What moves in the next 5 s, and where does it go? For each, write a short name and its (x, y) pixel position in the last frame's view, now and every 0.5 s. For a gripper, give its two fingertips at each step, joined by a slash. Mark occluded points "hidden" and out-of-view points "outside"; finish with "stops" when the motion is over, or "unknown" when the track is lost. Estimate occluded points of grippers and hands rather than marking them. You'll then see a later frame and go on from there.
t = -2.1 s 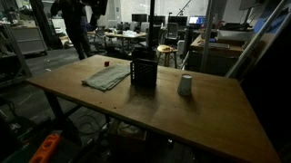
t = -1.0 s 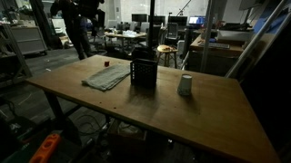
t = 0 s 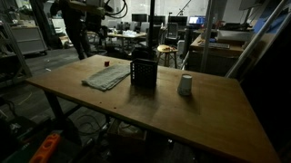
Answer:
grey cloth towel: (107, 77) (107, 77) (107, 77) (107, 77) (107, 78) (107, 78) (107, 78) (110, 77) (118, 66) (126, 56) (133, 46)
gripper: (100, 46)/(85, 42) (105, 47)/(90, 44) (120, 56)/(107, 55) (123, 64)/(109, 63) (121, 69)/(109, 68) (123, 74)/(110, 74) (119, 74)/(113, 74) (119, 71)/(117, 71) (124, 58)/(122, 58) (128, 43)/(126, 43) (138, 34)/(136, 34)

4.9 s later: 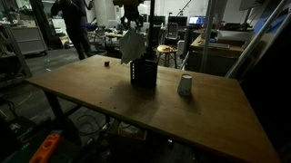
grey cloth towel: (132, 46) (140, 46) (142, 49) (140, 54) (139, 56) (139, 57) (139, 61) (139, 64) stops
gripper: (136, 34)/(134, 34) (147, 32)/(145, 33) (146, 37)/(144, 37) (142, 46)/(140, 46) (138, 51)/(136, 51) (140, 51)/(138, 50) (144, 58)/(141, 58) (145, 64)/(143, 64) (145, 68)/(143, 68) (145, 72)/(143, 72) (145, 72)/(142, 71)

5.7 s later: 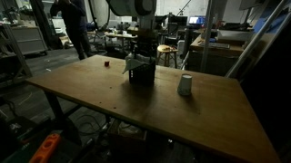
gripper: (150, 64)/(136, 61) (147, 54)/(132, 53) (132, 51)/(117, 50) (125, 52)/(109, 54) (124, 55)/(110, 60) (126, 56)/(115, 64) (124, 60)/(115, 68) (128, 56)/(119, 65) (134, 55)/(126, 64) (136, 55)/(128, 64) (136, 58)/(130, 66)

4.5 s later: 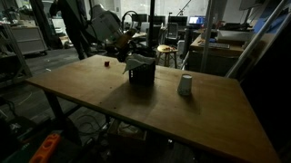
grey cloth towel: (138, 62) (138, 62) (139, 62) (140, 62) (140, 62) (141, 61) (142, 59) (143, 59) stops
gripper: (136, 55)/(128, 64) (136, 58)/(130, 66) (138, 60)/(131, 68) (138, 64)/(135, 66) (137, 63)/(137, 64) (139, 58)/(138, 59) (141, 54)/(141, 55) (143, 55)/(142, 55) (141, 53)/(140, 53) (141, 50)/(140, 50) (146, 52)/(145, 52)

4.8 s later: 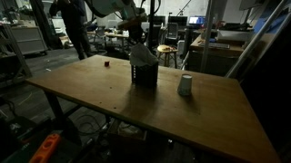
grey cloth towel: (143, 58) (146, 58) (146, 59) (145, 61) (144, 62) (144, 64) (143, 64) (143, 64) (142, 62) stops
gripper: (143, 51)/(142, 51) (149, 53)/(148, 53) (147, 56)/(146, 56) (146, 59)/(144, 59) (144, 62)/(143, 62) (143, 66)/(142, 66) (143, 67)/(142, 67) (144, 67)/(141, 67) (147, 63)/(136, 63) (147, 55)/(133, 56) (144, 55)/(133, 55)

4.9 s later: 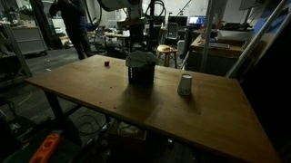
grey cloth towel: (141, 61) (141, 61) (141, 61) (141, 61) (141, 61) (140, 62) (140, 62) (141, 65) stops
gripper: (145, 55)/(133, 55) (141, 50)/(137, 51) (140, 45)/(139, 45) (142, 47)/(141, 47) (140, 53)/(139, 53) (136, 58)/(135, 58) (136, 59)/(136, 59) (140, 66)/(139, 66) (140, 71)/(139, 71) (140, 71)/(139, 71) (140, 64)/(140, 64)

